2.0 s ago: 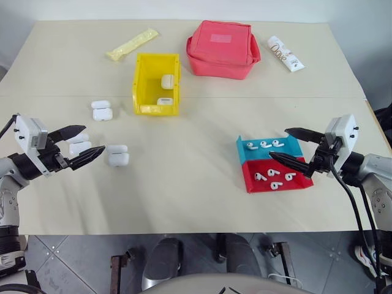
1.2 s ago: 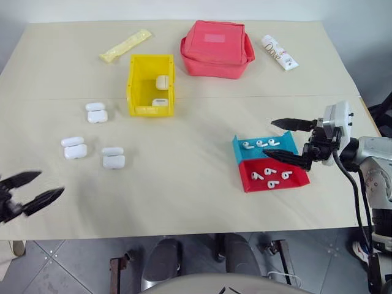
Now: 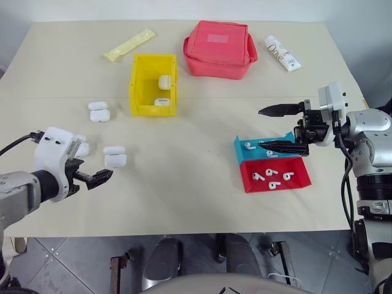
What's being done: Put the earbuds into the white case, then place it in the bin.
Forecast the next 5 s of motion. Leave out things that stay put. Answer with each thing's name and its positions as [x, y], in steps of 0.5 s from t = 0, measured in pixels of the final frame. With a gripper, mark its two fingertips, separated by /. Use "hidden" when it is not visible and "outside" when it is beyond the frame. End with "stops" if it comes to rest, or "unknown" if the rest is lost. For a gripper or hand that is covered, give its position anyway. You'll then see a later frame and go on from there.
white earbud charging case: [115, 157] [115, 157] [115, 157] [117, 157] [118, 157] [119, 157] [147, 144] [176, 130] [203, 135] [224, 154] [230, 155]
yellow plastic bin: [154, 85] [153, 86] [153, 85] [154, 85] [154, 86] [156, 86] [154, 86] [153, 86] [155, 86] [162, 84] [160, 85]
left gripper: [93, 170]/[113, 171] [100, 162]/[120, 162] [109, 160]/[131, 160] [109, 161]/[131, 161] [109, 162]/[131, 163] [110, 162]/[132, 164] [141, 144]/[159, 155] [172, 127]/[187, 147] [201, 128]/[213, 154] [224, 143]/[231, 173] [230, 143]/[236, 175]
right gripper: [258, 112]/[258, 144] [257, 110]/[257, 143] [256, 115]/[256, 147] [255, 121]/[256, 153] [255, 124]/[256, 156] [256, 126]/[257, 159] [260, 125]/[257, 158] [263, 124]/[258, 158] [273, 131]/[262, 163] [296, 156]/[276, 182] [312, 170]/[295, 194]

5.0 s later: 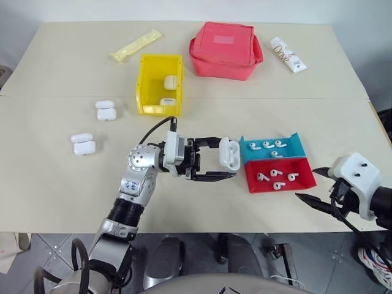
white earbud charging case: [230, 155] [232, 161] [232, 162] [230, 163] [230, 162] [230, 162] [230, 162] [230, 162] [230, 162] [234, 158] [238, 153]
white earbud: [279, 186] [281, 186] [280, 186] [280, 186] [280, 186] [280, 186] [280, 186] [279, 187] [279, 187] [267, 171] [254, 151]
left gripper: [230, 143]/[236, 175] [232, 149]/[239, 181] [232, 149]/[239, 181] [230, 151]/[238, 183] [229, 150]/[238, 181] [229, 150]/[238, 181] [229, 151]/[238, 181] [229, 150]/[239, 181] [230, 150]/[239, 181] [233, 146]/[242, 177] [237, 141]/[245, 173]
right gripper: [312, 170]/[295, 194] [300, 173]/[289, 192] [294, 174]/[285, 186] [279, 177]/[270, 195] [279, 178]/[272, 193] [280, 179]/[274, 193] [280, 181]/[274, 192] [279, 182]/[274, 191] [277, 184]/[274, 190] [266, 166]/[263, 175] [252, 145]/[249, 155]

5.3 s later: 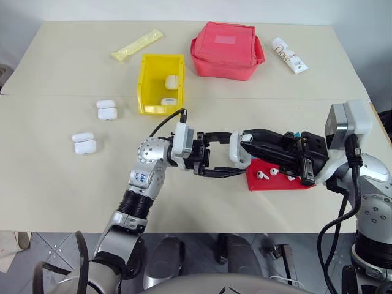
white earbud charging case: [240, 150] [241, 153] [243, 156] [239, 153] [236, 151] [232, 142] [226, 134] [217, 131] [212, 132] stops
white earbud: [246, 138] [246, 138] [248, 145] [244, 146] [240, 143] [235, 135] [229, 127] [220, 124] [214, 125] stops
left gripper: [239, 138]/[247, 170] [241, 142]/[247, 174] [243, 144]/[248, 177] [239, 142]/[244, 174] [236, 139]/[241, 170] [231, 132]/[239, 161] [224, 125]/[234, 153] [216, 123]/[227, 149] [210, 125]/[223, 149] stops
right gripper: [243, 132]/[240, 143] [243, 132]/[241, 143] [245, 139]/[244, 151] [243, 137]/[242, 155] [248, 134]/[247, 153] [305, 153]/[297, 168] [346, 172]/[326, 190] [345, 161]/[322, 185] [308, 141]/[294, 161] [264, 130]/[260, 142] [264, 133]/[260, 144]

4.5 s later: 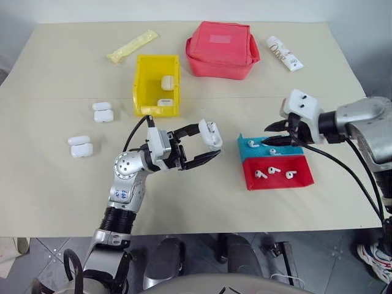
white earbud charging case: [210, 135] [211, 135] [211, 135] [211, 135] [210, 135] [210, 136] [212, 134] [218, 135] [224, 130] [223, 127] [223, 132]
white earbud: [211, 127] [212, 128] [213, 128] [212, 128] [211, 128] [211, 129] [213, 127] [221, 127] [228, 123] [227, 120] [227, 124]
white earbud: [266, 143] [266, 143] [266, 143] [266, 143] [266, 143] [265, 142] [261, 131] [248, 119] [232, 124] [225, 131] [226, 126]
left gripper: [208, 127]/[221, 151] [209, 127]/[222, 151] [209, 127]/[222, 151] [208, 127]/[222, 151] [208, 128]/[221, 151] [207, 128]/[221, 151] [209, 126]/[222, 149] [217, 126]/[227, 151] [223, 123]/[233, 149] [222, 120]/[232, 147] [222, 124]/[233, 151]
right gripper: [264, 130]/[260, 142] [264, 133]/[260, 144] [264, 136]/[260, 146] [263, 137]/[260, 147] [262, 137]/[259, 148] [262, 137]/[260, 145] [259, 127]/[257, 135] [247, 114]/[243, 124] [230, 120]/[227, 130] [224, 126]/[220, 135] [225, 122]/[221, 131]

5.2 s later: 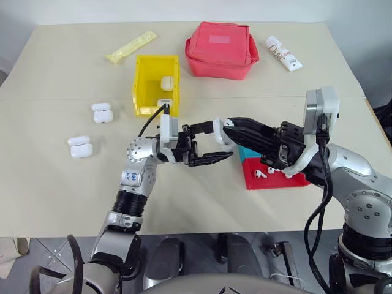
white earbud charging case: [224, 134] [224, 134] [225, 134] [224, 133] [222, 132] [220, 131] [225, 134] [227, 134] [224, 128] [195, 105] [166, 82]
white earbud: [228, 123] [229, 128] [229, 134] [229, 135] [226, 136] [224, 136] [231, 139] [232, 139] hidden hidden hidden
left gripper: [223, 126]/[234, 153] [223, 126]/[234, 153] [224, 127]/[235, 153] [223, 126]/[232, 152] [221, 124]/[228, 151] [220, 123]/[225, 150] [225, 124]/[227, 150] [225, 123]/[227, 149] [222, 116]/[225, 143] [191, 98]/[200, 118] [161, 80]/[175, 94]
right gripper: [227, 119]/[222, 128] [227, 124]/[223, 133] [228, 129]/[225, 139] [235, 132]/[231, 143] [246, 135]/[238, 149] [256, 138]/[246, 156] [252, 112]/[250, 116] [218, 118]/[216, 121] [246, 130]/[244, 134] [266, 129]/[261, 144] [287, 128]/[279, 155]

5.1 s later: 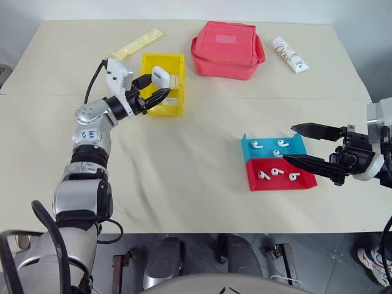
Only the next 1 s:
white earbud charging case: [160, 78] [161, 97] [158, 99]
yellow plastic bin: [162, 85] [159, 85] [153, 85]
left gripper: [154, 77]/[170, 89] [162, 69]/[179, 91] [140, 108]/[147, 138]
right gripper: [291, 127]/[282, 157] [296, 126]/[285, 155] [307, 140]/[303, 170]

